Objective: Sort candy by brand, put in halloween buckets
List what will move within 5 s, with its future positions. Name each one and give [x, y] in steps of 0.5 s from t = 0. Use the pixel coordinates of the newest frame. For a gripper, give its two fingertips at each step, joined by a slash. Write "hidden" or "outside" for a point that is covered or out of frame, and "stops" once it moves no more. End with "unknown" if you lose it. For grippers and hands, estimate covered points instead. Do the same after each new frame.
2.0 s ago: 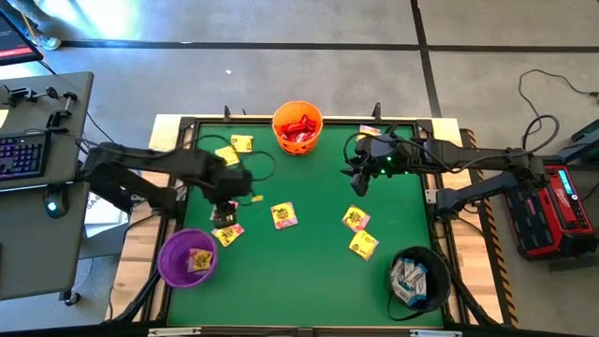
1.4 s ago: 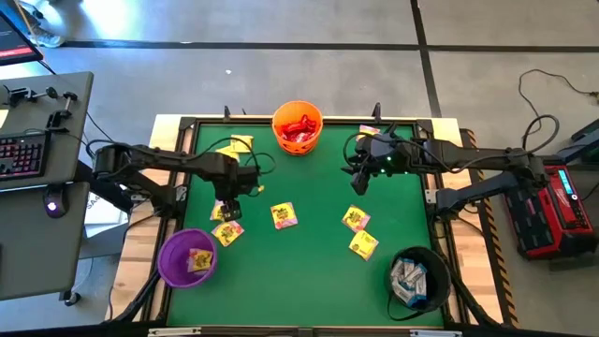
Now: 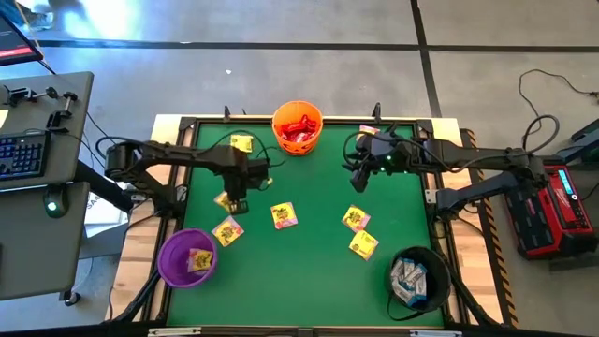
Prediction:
yellow and pink candy packet: [227, 201] [210, 219] [193, 237] [175, 255] hidden hidden hidden hidden [197, 261] stops
robot's left gripper: [237, 198]/[237, 198] [237, 204]/[237, 204] [192, 242]/[192, 242] [190, 251]/[190, 251] [192, 251]/[192, 251] [197, 254]/[197, 254] [197, 259]/[196, 263] [191, 248]/[188, 257] [214, 231]/[214, 237] [247, 216]/[247, 216] [255, 199]/[255, 200]
robot's right gripper: [343, 164]/[347, 157] [343, 164]/[347, 157] [343, 163]/[348, 155] [343, 163]/[348, 155] [341, 165]/[346, 158] [340, 168]/[345, 161] [340, 168]/[345, 161] [341, 168]/[345, 161] [359, 150]/[367, 146] [373, 140]/[384, 140] [370, 144]/[381, 145]

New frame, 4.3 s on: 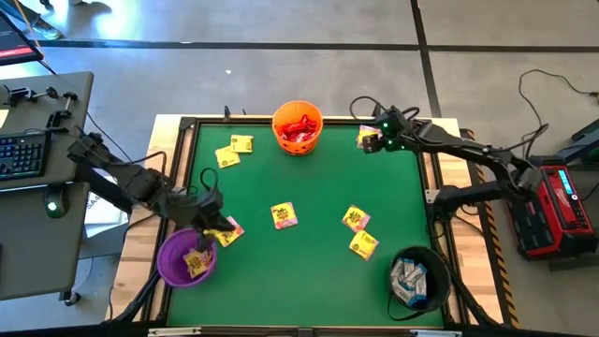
yellow and pink candy packet: [367, 139] [367, 139] [366, 139] [366, 139] [344, 145] [334, 151] [332, 152] [331, 154] [328, 156] [308, 173] [235, 221]
robot's left gripper: [234, 228]/[234, 228] [255, 201]/[255, 202] [255, 199]/[255, 200] [257, 185]/[257, 185] [279, 171]/[281, 174] [299, 160]/[303, 165] [317, 149]/[322, 157] [322, 144]/[327, 153] [326, 149]/[326, 150] [314, 165]/[314, 165] [237, 220]/[237, 220]
robot's right gripper: [371, 143]/[382, 141] [373, 142]/[383, 143] [373, 145]/[377, 146] [374, 142]/[374, 142] [353, 144]/[353, 144] [341, 151]/[341, 151] [340, 153]/[340, 153] [340, 154]/[340, 154] [339, 156]/[339, 156] stops

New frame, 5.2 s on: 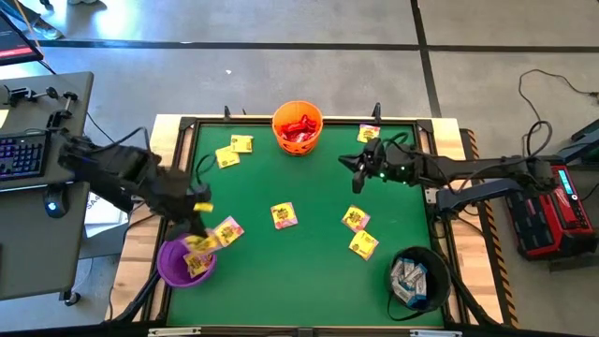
yellow and pink candy packet: [201, 243] [193, 251] [193, 258] [195, 262] hidden hidden [196, 265] stops
robot's left gripper: [208, 235]/[208, 235] [191, 243]/[191, 243] [193, 251]/[193, 251] [198, 251]/[198, 251] [193, 256]/[193, 261] [199, 221]/[200, 230] [231, 173]/[234, 181] [236, 152]/[242, 163] [230, 144]/[238, 154] [233, 146]/[240, 155] [238, 149]/[239, 150]

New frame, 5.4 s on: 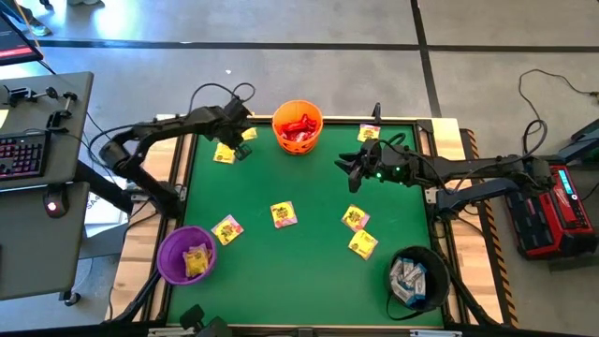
yellow candy packet: [245, 133] [234, 154] [220, 184] [209, 212] [199, 232] [190, 253] stops
robot's left gripper: [238, 142]/[238, 142] [228, 157]/[228, 157] [213, 187]/[213, 187] [186, 227]/[186, 227] [167, 252]/[167, 252] [176, 260]/[176, 260] [177, 255]/[177, 257] [184, 255]/[185, 264] [207, 241]/[208, 246] [227, 229]/[227, 232] [243, 207]/[243, 208]
robot's right gripper: [335, 162]/[339, 157] [335, 162]/[339, 157] [335, 162]/[339, 157] [336, 163]/[339, 157] [336, 163]/[339, 157] [336, 163]/[340, 158] [336, 164]/[340, 159] [348, 194]/[354, 187] [351, 214]/[359, 202] [350, 216]/[355, 208] [346, 212]/[347, 212]

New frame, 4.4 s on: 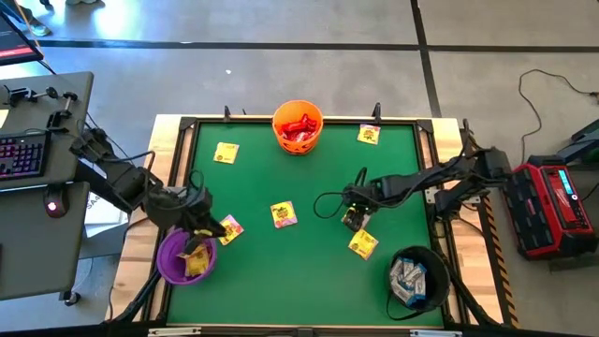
yellow and pink candy packet: [356, 218] [347, 219] [323, 200] [307, 172] [302, 158] [296, 156] [272, 164] [218, 221] [196, 248] [195, 256] [194, 262]
robot's left gripper: [225, 231]/[225, 234] [238, 214]/[238, 216] [259, 179]/[260, 180] [283, 161]/[286, 169] [297, 154]/[302, 163] [300, 152]/[301, 154] [278, 160]/[279, 161] [216, 225]/[216, 226] [191, 248]/[191, 249] [194, 254]/[194, 254] [191, 254]/[191, 262]
robot's right gripper: [349, 216]/[356, 207] [350, 213]/[350, 213] [324, 193]/[324, 193] [310, 162]/[310, 162] [307, 151]/[307, 151] [304, 151]/[305, 150] [303, 156]/[309, 148] [301, 167]/[306, 159] [283, 192]/[288, 184] [284, 195]/[291, 183] [283, 205]/[289, 194]

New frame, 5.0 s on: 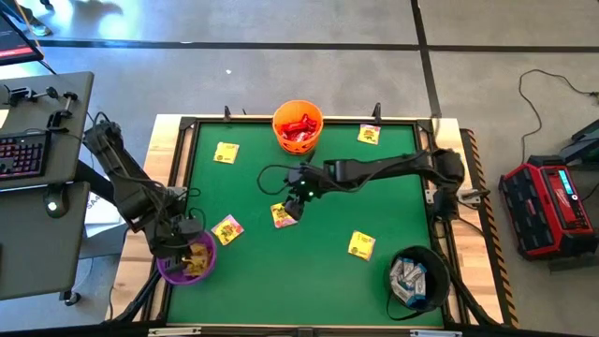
yellow and pink candy packet: [284, 215] [283, 213] [281, 213] [279, 213] [278, 213] [277, 213] [277, 211] [276, 208] [276, 191] [273, 196] [273, 205]
robot's left gripper: [191, 254]/[191, 262] [196, 253]/[196, 262] [201, 261]/[200, 268] [220, 240]/[220, 243] [232, 229]/[231, 236] [230, 238]/[230, 239] [233, 234]/[233, 235] [240, 219]/[240, 220] [251, 200]/[252, 203] [258, 183]/[261, 193] [263, 195]/[264, 207]
robot's right gripper: [283, 205]/[289, 194] [282, 209]/[288, 199] [284, 204]/[284, 203] [270, 189]/[270, 189] [272, 210]/[272, 210] [275, 207]/[279, 199] [273, 209]/[277, 200] [278, 202]/[278, 202] [274, 188]/[274, 188] [273, 190]/[273, 190] [272, 200]/[272, 200]

